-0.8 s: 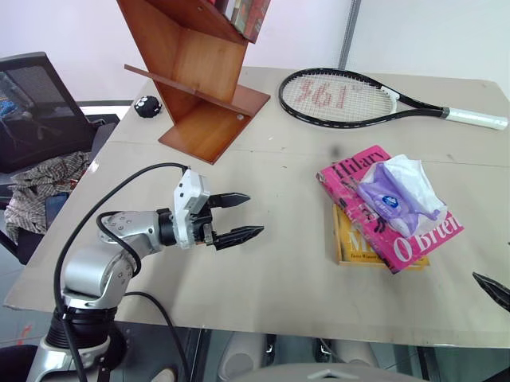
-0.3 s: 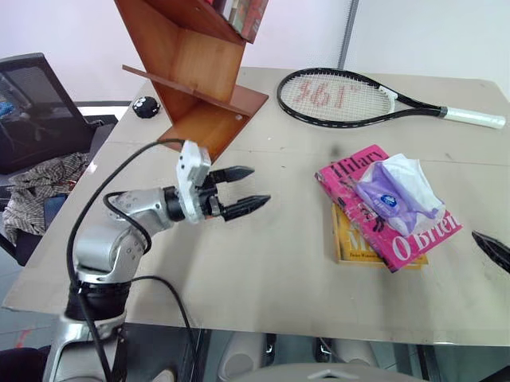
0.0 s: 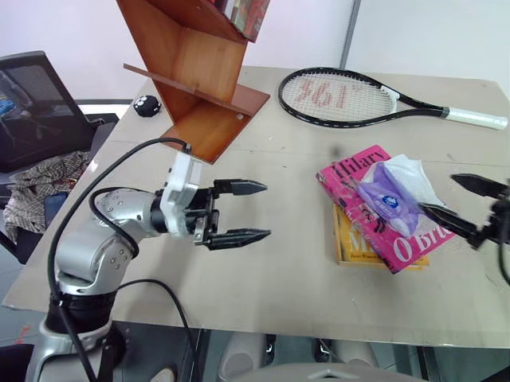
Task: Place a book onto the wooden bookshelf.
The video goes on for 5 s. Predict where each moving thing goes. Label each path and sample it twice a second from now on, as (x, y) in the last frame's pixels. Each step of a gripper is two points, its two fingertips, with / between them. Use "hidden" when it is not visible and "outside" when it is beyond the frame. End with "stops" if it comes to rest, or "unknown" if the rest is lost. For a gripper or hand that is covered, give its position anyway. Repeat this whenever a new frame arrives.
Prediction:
purple and white tissue pack: (401, 196) (416, 189) (458, 186) (508, 195) (504, 193) (508, 196) stops
pink book: (390, 207) (390, 207) (387, 206) (385, 205) (381, 203) (383, 203) (377, 204) (368, 205) (360, 206) (361, 206) (331, 177)
left gripper: (267, 188)/(271, 232) (267, 194)/(271, 242) (283, 192)/(287, 243) (306, 180)/(310, 233) (296, 183)/(303, 232) (267, 192)/(278, 237) (268, 199)/(277, 231) (277, 206)/(285, 221) (286, 213)/(292, 212) (332, 206)/(341, 201) (314, 182)/(320, 175)
right gripper: (450, 177)/(418, 205) (442, 181)/(427, 193) (466, 183)/(463, 187) (508, 190)/(508, 195) (495, 182)/(492, 185) (444, 189)/(442, 194) (450, 200)/(439, 216) (471, 210)/(451, 241) (492, 220)/(462, 266) (495, 227)/(463, 275) (482, 216)/(448, 264)

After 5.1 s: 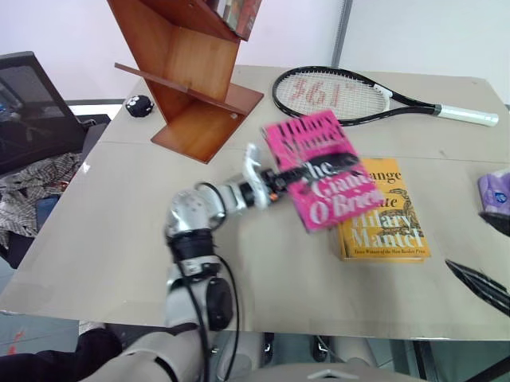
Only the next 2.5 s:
pink book: (323, 169) (327, 33) (182, 62) (179, 73) (174, 74) (171, 75)
left gripper: (308, 177)/(312, 169) (272, 56)/(255, 24) (172, 67)/(169, 48) (193, 87)/(195, 75) (231, 109)/(240, 129) (251, 150)/(267, 182)
right gripper: (478, 213)/(445, 260) (447, 164)/(416, 205) (430, 150)/(401, 192) (448, 146)/(414, 195) (458, 162)/(426, 207) (474, 189)/(441, 226)

